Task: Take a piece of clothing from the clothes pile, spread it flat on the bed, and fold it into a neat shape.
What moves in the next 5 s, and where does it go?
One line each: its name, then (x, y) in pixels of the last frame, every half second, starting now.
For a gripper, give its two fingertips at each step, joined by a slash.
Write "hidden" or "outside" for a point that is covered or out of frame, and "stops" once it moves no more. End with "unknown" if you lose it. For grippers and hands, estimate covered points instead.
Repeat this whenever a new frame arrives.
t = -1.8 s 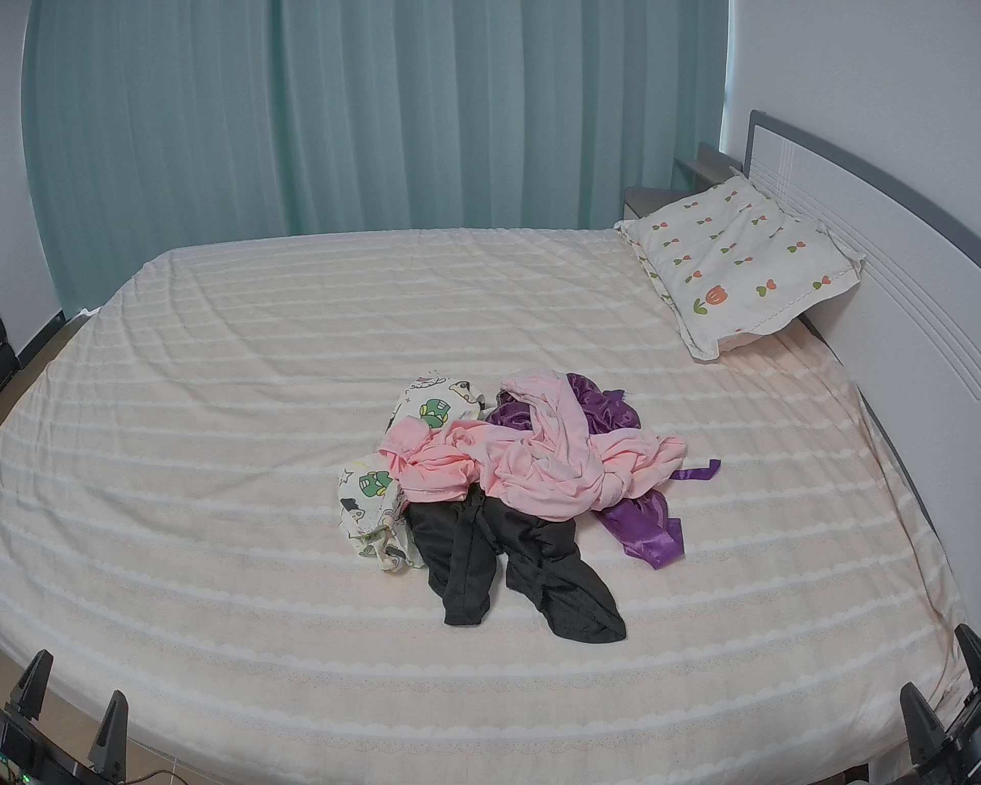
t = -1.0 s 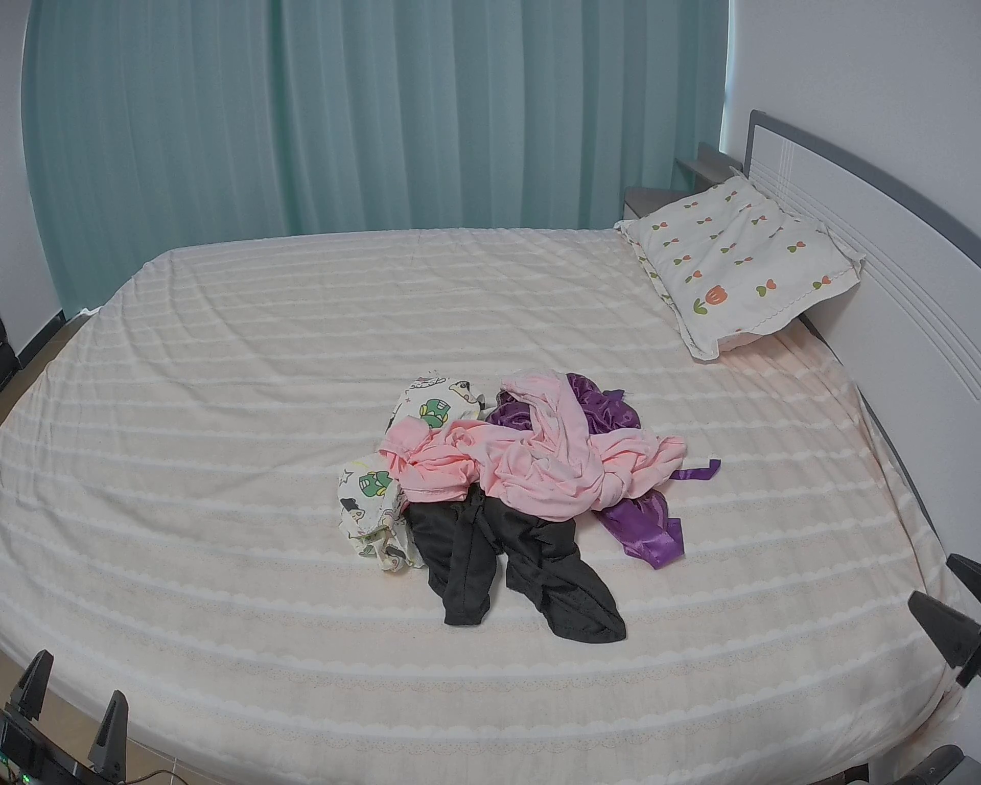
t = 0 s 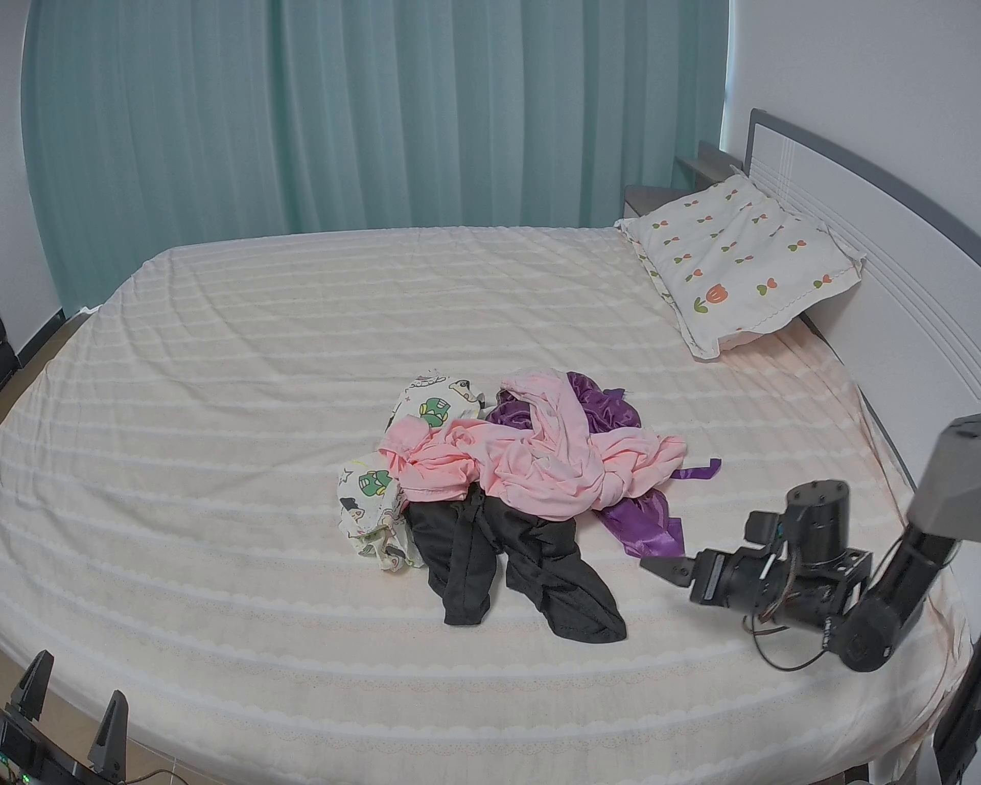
black T-shirt: (509, 552) (509, 552) (509, 552) (512, 550) (519, 556) (524, 561) (524, 561) (524, 561) (524, 560) (528, 548) (536, 519)
robot's left gripper: (50, 654)/(119, 694) (50, 654)/(119, 693) (49, 654)/(120, 694) (50, 653)/(122, 696) (66, 616)/(142, 682) (170, 606)/(238, 645) (290, 615)/(363, 615) (400, 601)/(472, 588) (455, 599)/(474, 595) (452, 552)/(457, 549) (391, 439)/(396, 436)
robot's right gripper: (649, 556)/(703, 566) (582, 602)/(637, 610) (558, 599)/(604, 605) (591, 589)/(594, 590) (612, 614)/(615, 615) (612, 618)/(615, 620) (609, 620)/(613, 621) (608, 620)/(611, 621) (607, 618)/(610, 620) (600, 615)/(603, 616) (664, 413)/(665, 415)

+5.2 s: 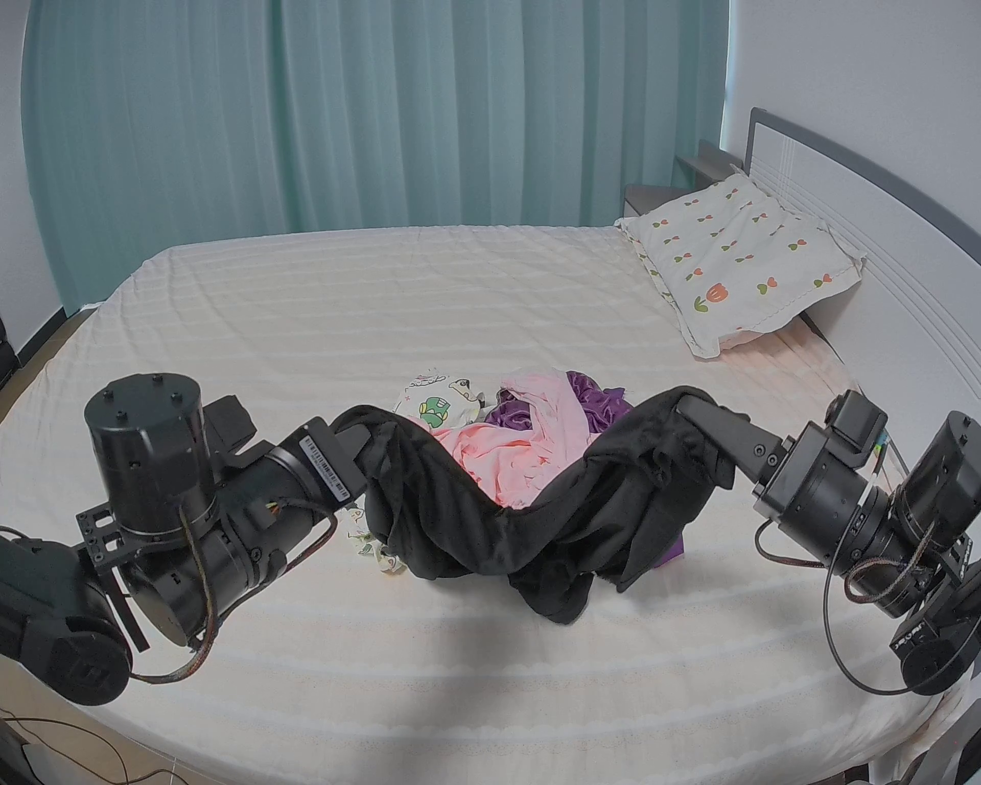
black T-shirt: (540, 504) (527, 547) (519, 539) (520, 534) (524, 527) (528, 537) (532, 546) (537, 555) (537, 561) (537, 564) (540, 556)
robot's left gripper: (360, 437)/(365, 433) (365, 486)/(370, 483) (364, 513)/(369, 509) (354, 507)/(358, 504) (345, 501)/(349, 498) (340, 500)/(345, 497) (340, 500)/(344, 496) (339, 498)/(343, 494) (339, 498)/(343, 494) (338, 499)/(343, 496) (343, 504)/(347, 501)
robot's right gripper: (686, 401)/(687, 404) (650, 489)/(652, 491) (643, 512)/(645, 513) (643, 511)/(645, 512) (653, 495)/(655, 497) (657, 491)/(659, 492) (653, 496)/(655, 497) (654, 495)/(655, 496) (654, 496)/(655, 497) (656, 494)/(657, 495) (655, 505)/(657, 507)

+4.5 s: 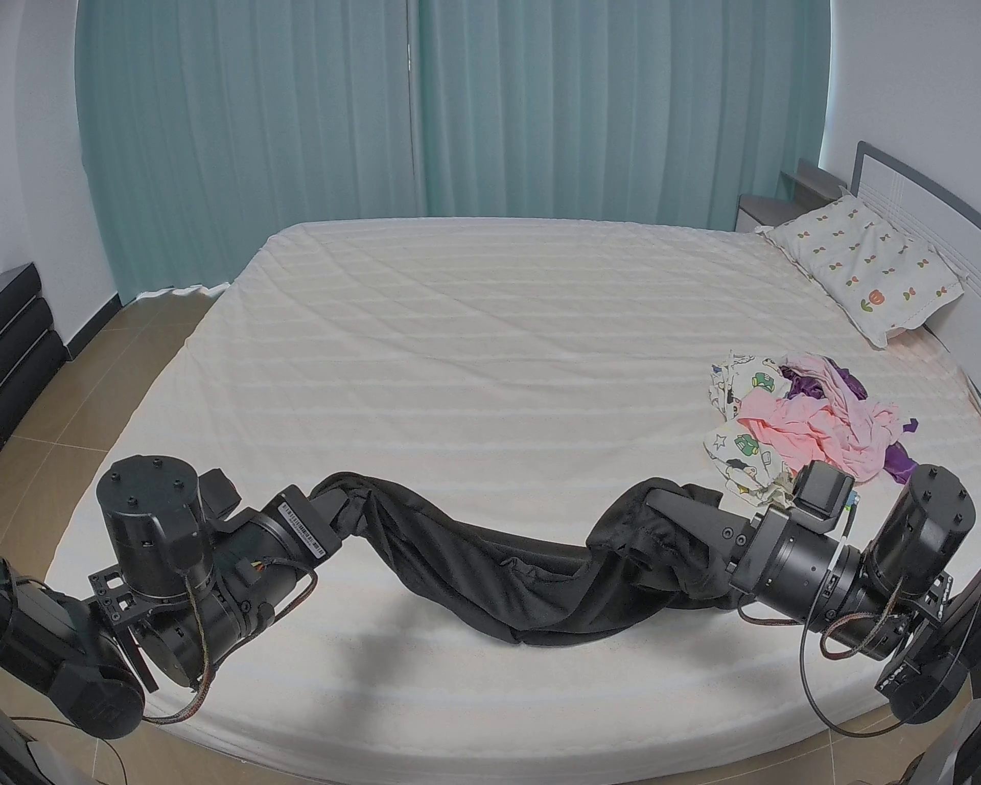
black T-shirt: (537, 564) (540, 556) (544, 548) (541, 507) (532, 444) (526, 406) (529, 464) (529, 532) (529, 598) (524, 609) (524, 609)
robot's left gripper: (338, 499)/(343, 496) (343, 504)/(347, 501) (352, 513)/(356, 509) (313, 414)/(318, 409) (271, 262)/(275, 256) (324, 274)/(328, 269) (338, 327)/(342, 322) (362, 377)/(366, 374) (355, 430)/(394, 396) (320, 457)/(370, 409) (314, 515)/(366, 469)
robot's right gripper: (656, 494)/(657, 495) (655, 505)/(657, 507) (667, 499)/(668, 500) (715, 328)/(714, 332) (737, 82)/(738, 88) (706, 152)/(708, 157) (676, 211)/(678, 215) (657, 274)/(659, 278) (617, 337)/(658, 380) (649, 409)/(696, 445) (680, 455)/(725, 494)

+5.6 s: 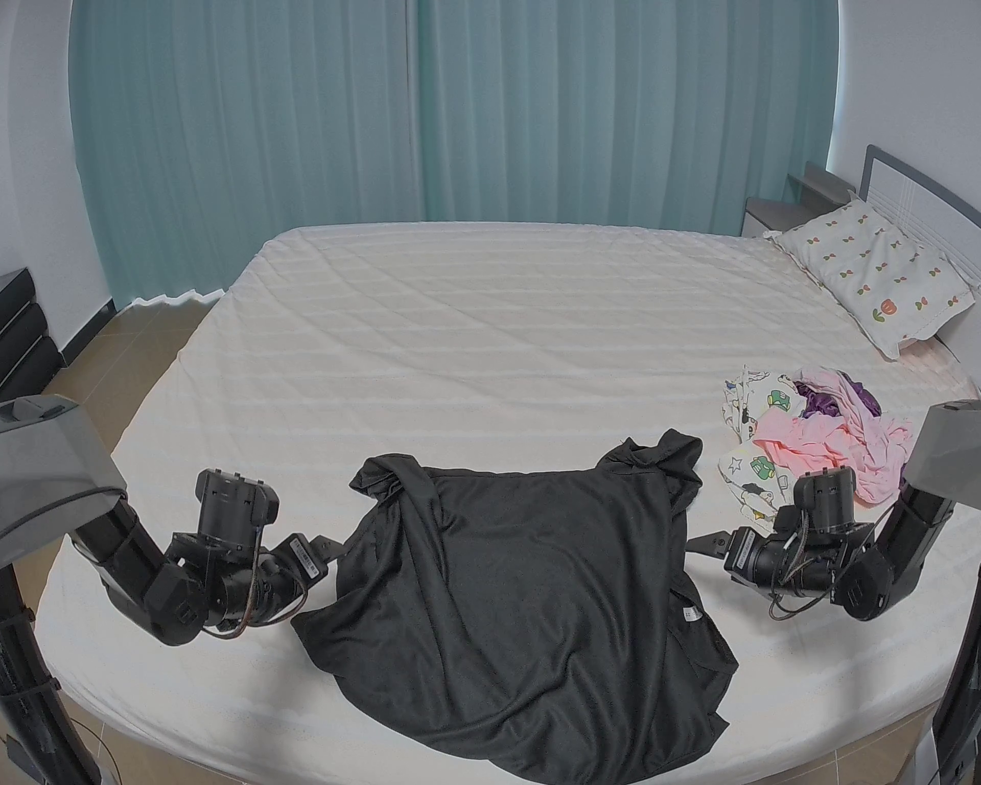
black T-shirt: (524, 609) (524, 609) (524, 609) (527, 607) (534, 595) (532, 593) (530, 595) (530, 595) (530, 595) (530, 593) (530, 561)
robot's left gripper: (288, 594)/(344, 552) (296, 641)/(352, 604) (314, 648)/(318, 646) (298, 681)/(302, 680) (307, 724)/(312, 724) (294, 723)/(348, 720) (289, 655)/(354, 620) (296, 647)/(357, 609) (278, 692)/(348, 674) (290, 708)/(362, 691) (304, 691)/(371, 664)
robot's right gripper: (689, 545)/(733, 575) (678, 577)/(721, 605) (675, 594)/(721, 616) (724, 585)/(726, 586) (767, 481)/(769, 483) (746, 486)/(776, 520) (731, 506)/(765, 540) (703, 563)/(745, 586) (706, 637)/(754, 648) (709, 646)/(759, 653) (695, 631)/(743, 646)

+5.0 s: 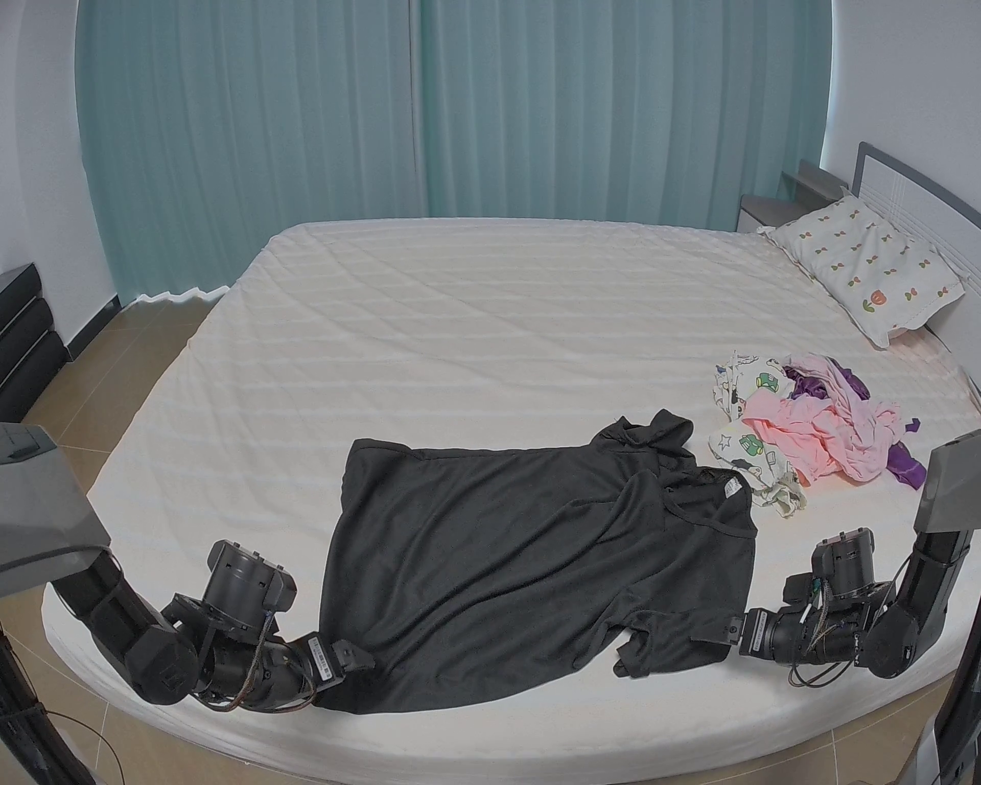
black T-shirt: (530, 561) (534, 553) (537, 546) (540, 542) (541, 552) (536, 575) (533, 587) (532, 587) (534, 602) (538, 638) (540, 653)
robot's left gripper: (304, 691)/(371, 664) (309, 688)/(374, 658) (335, 648)/(355, 636) (313, 582)/(316, 578) (302, 617)/(305, 614) (290, 656)/(294, 655) (272, 672)/(343, 649) (279, 590)/(337, 551) (287, 583)/(341, 542) (291, 567)/(341, 521) (307, 533)/(355, 491)
robot's right gripper: (695, 631)/(743, 646) (683, 624)/(732, 642) (705, 621)/(709, 623) (737, 571)/(739, 573) (757, 611)/(759, 613) (783, 622)/(785, 622) (763, 624)/(804, 629) (749, 579)/(790, 598) (735, 593)/(779, 610) stops

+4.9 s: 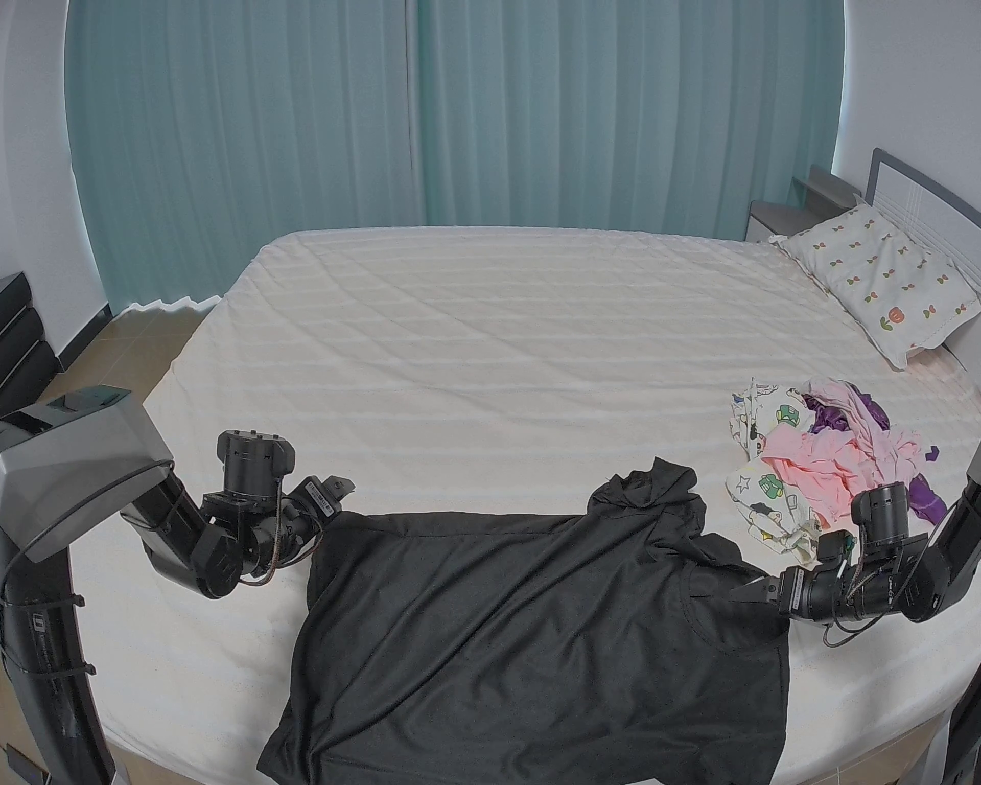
robot's left gripper: (303, 532)/(351, 488) (324, 501)/(328, 498) (297, 477)/(299, 474) (302, 527)/(346, 487) (336, 506)/(339, 504) (319, 501)/(322, 498) (318, 505)/(321, 502) (308, 497)/(311, 495) stops
robot's right gripper: (731, 595)/(774, 611) (729, 566)/(771, 588) (693, 481)/(735, 516) (664, 479)/(708, 514) (655, 462)/(701, 497) (624, 456)/(676, 484) (624, 439)/(679, 468) (645, 429)/(699, 461) (602, 470)/(659, 496) (596, 463)/(652, 490) (596, 459)/(653, 486)

